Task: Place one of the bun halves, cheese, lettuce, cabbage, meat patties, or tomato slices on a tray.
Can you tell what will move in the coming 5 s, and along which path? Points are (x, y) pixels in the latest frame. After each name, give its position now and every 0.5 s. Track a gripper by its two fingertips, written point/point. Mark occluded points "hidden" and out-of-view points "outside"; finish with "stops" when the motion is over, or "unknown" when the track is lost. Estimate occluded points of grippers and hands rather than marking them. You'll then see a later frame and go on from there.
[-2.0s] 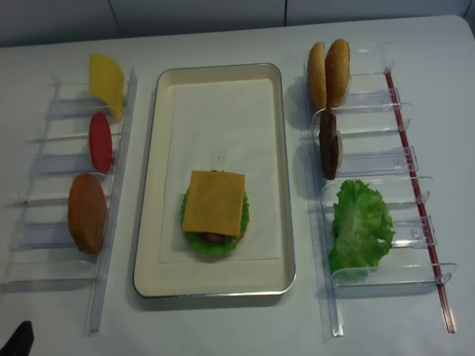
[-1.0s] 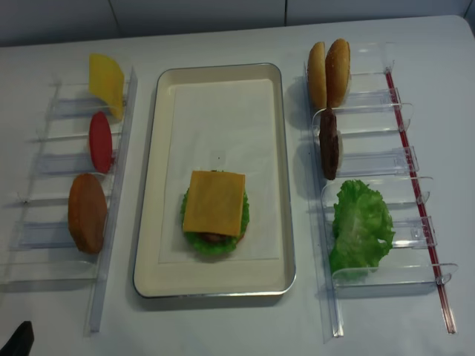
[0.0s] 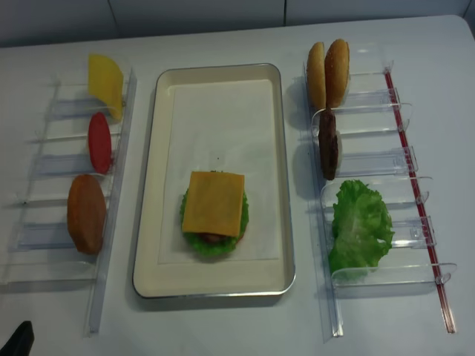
right gripper: outside outside (323, 95)/(326, 105) (314, 81)/(328, 86) (298, 58)/(332, 55) (304, 53)/(340, 49) (300, 52)/(334, 50) (298, 59)/(332, 58) (299, 55)/(332, 54) (301, 56)/(331, 55) (304, 62)/(330, 61)

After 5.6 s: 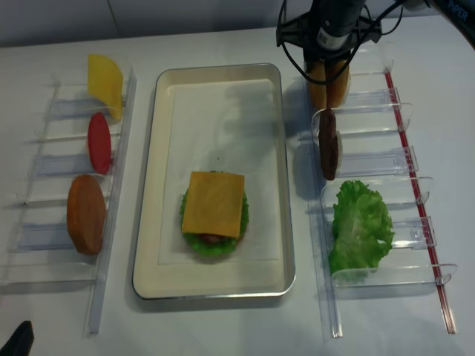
sesame top bun half: (317, 76) (317, 76) (317, 76) (318, 76) (317, 74) (316, 61) (314, 42) (312, 23) (305, 42) (295, 72) (243, 131)
right gripper: (307, 69)/(329, 67) (307, 69)/(329, 67) (307, 69)/(329, 67) (309, 70)/(328, 69) (309, 67)/(327, 66) (306, 51)/(325, 49) (304, 29)/(325, 27) (302, 6)/(324, 4) (296, 24)/(320, 24) (287, 55)/(312, 56) (242, 112)/(263, 119)

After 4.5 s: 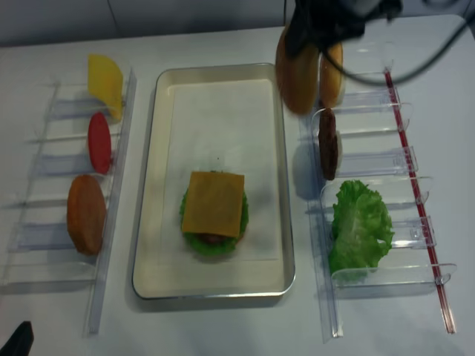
sesame top bun half: (298, 70) (244, 130) (224, 160) (220, 172) (216, 184) (213, 193) (212, 194) (207, 201) (210, 195) (212, 191) (212, 191)
right gripper: (289, 52)/(315, 53) (242, 111)/(264, 117) (228, 140)/(248, 149) (223, 151)/(244, 162) (219, 163)/(239, 175) (215, 173)/(235, 185) (214, 173)/(235, 186) (209, 179)/(230, 192) (212, 174)/(233, 187) (215, 171)/(236, 184) (215, 171)/(236, 184)

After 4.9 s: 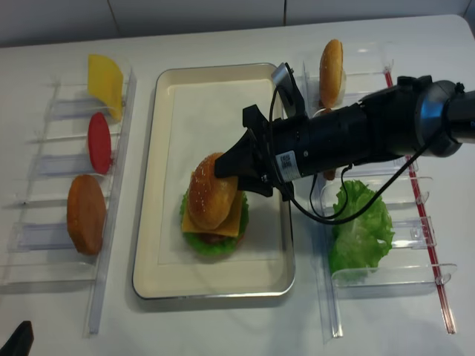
sesame top bun half: (212, 191) (212, 191) (208, 200) (208, 200) (208, 200) (215, 195) stops
right gripper: (215, 171)/(236, 184) (215, 171)/(236, 184) (209, 179)/(230, 191) (210, 178)/(231, 191) (210, 178)/(231, 191) (216, 160)/(238, 182) (216, 161)/(241, 183) (215, 166)/(243, 186) (223, 167)/(254, 176) (212, 155)/(242, 172) (207, 130)/(235, 145)

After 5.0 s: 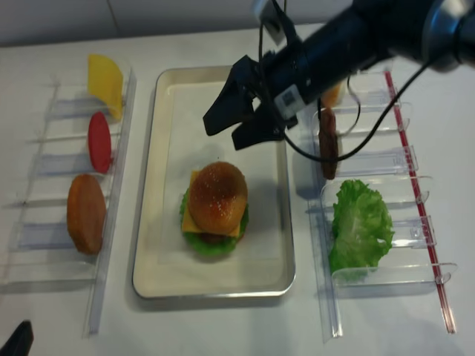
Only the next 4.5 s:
right gripper: (206, 128)/(235, 142) outside outside outside outside (433, 33)/(439, 47) outside outside outside outside

